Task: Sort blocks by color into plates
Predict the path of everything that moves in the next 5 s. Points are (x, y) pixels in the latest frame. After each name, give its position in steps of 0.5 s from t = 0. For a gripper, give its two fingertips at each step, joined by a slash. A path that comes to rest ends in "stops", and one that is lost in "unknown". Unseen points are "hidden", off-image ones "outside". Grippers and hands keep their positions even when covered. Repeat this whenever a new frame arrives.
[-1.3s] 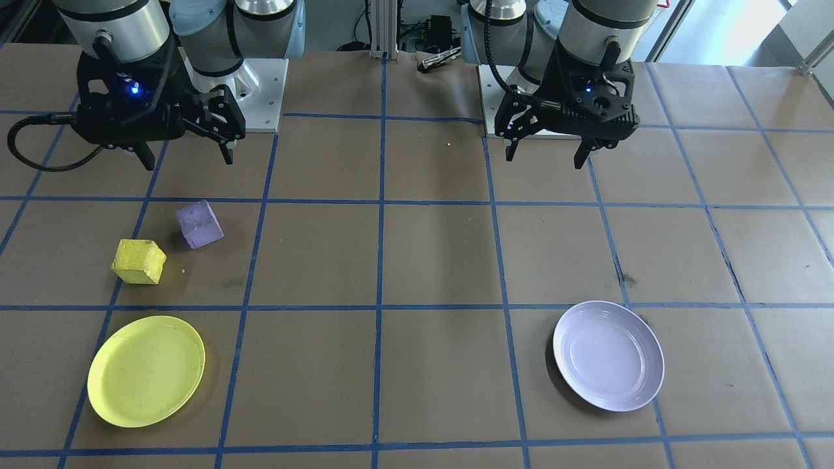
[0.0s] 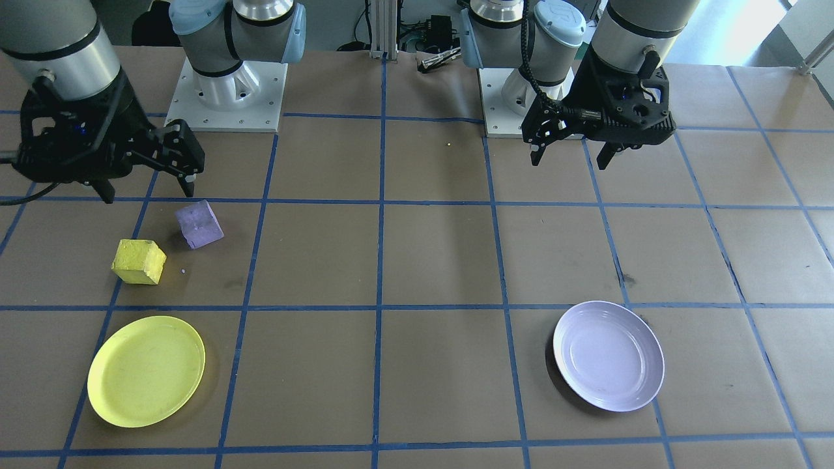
yellow block: (138, 261) (138, 261) (138, 261) (139, 269) (141, 296) (143, 323) (148, 342) (157, 348) stops
left gripper: (108, 202)/(190, 195) (113, 231)/(179, 214) (117, 259)/(167, 232) (120, 287)/(159, 253) (120, 312)/(160, 279) (121, 337)/(161, 305) (121, 348)/(165, 315) (122, 338)/(173, 299) (160, 266)/(199, 234) (178, 235)/(214, 210) (181, 234)/(223, 211)

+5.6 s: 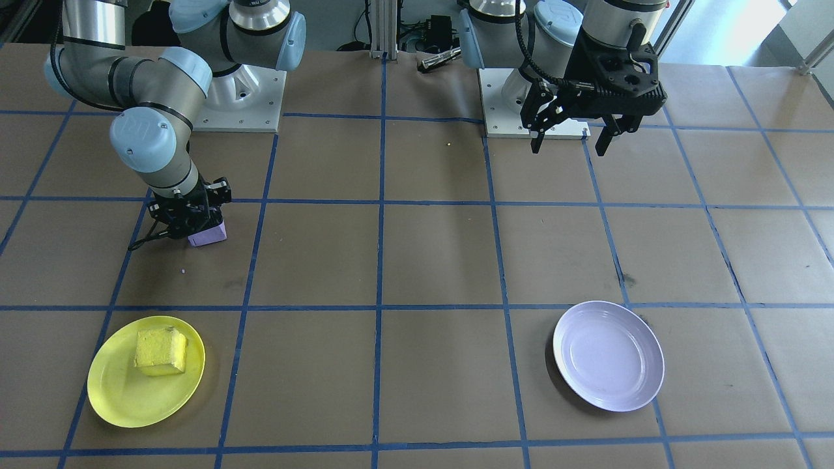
purple block: (205, 227) (280, 231) (355, 236) (401, 244) (435, 253) stops
left gripper: (186, 233)/(223, 220) (261, 236)/(299, 227) (335, 239)/(375, 234) (379, 240)/(422, 236) (403, 237)/(450, 233) (301, 204)/(358, 209) (199, 171)/(267, 185) (186, 162)/(259, 163) (181, 155)/(258, 145) (175, 151)/(252, 141) (169, 146)/(245, 136)
right gripper: (536, 152)/(601, 155) (532, 158)/(597, 162) (528, 164)/(592, 168) (530, 165)/(593, 169) (529, 167)/(592, 170) (490, 187)/(551, 192) (451, 207)/(510, 214) (429, 234)/(480, 240) (413, 257)/(457, 261) stops

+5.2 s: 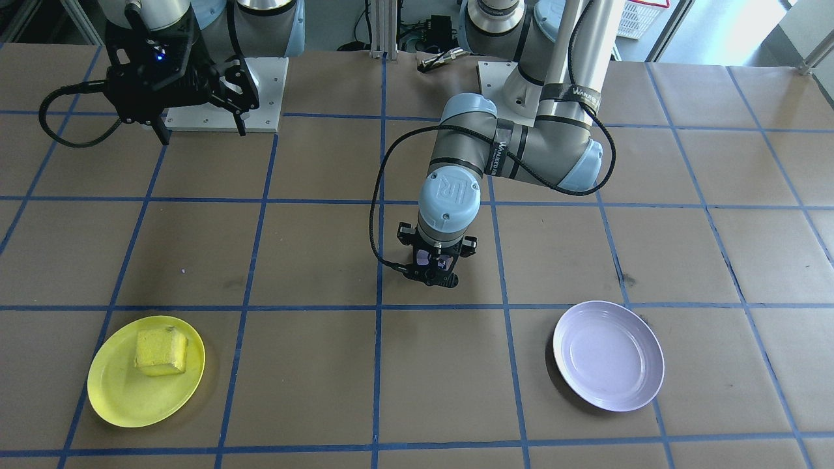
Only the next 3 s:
purple block: (435, 253) (498, 276) (559, 299) (587, 320) (616, 340) (626, 356) (624, 369)
right gripper: (416, 262)/(455, 267) (484, 273)/(516, 292) (551, 285)/(575, 318) (577, 302)/(604, 340) (602, 320)/(633, 361) (585, 309)/(625, 344) (540, 280)/(593, 301)

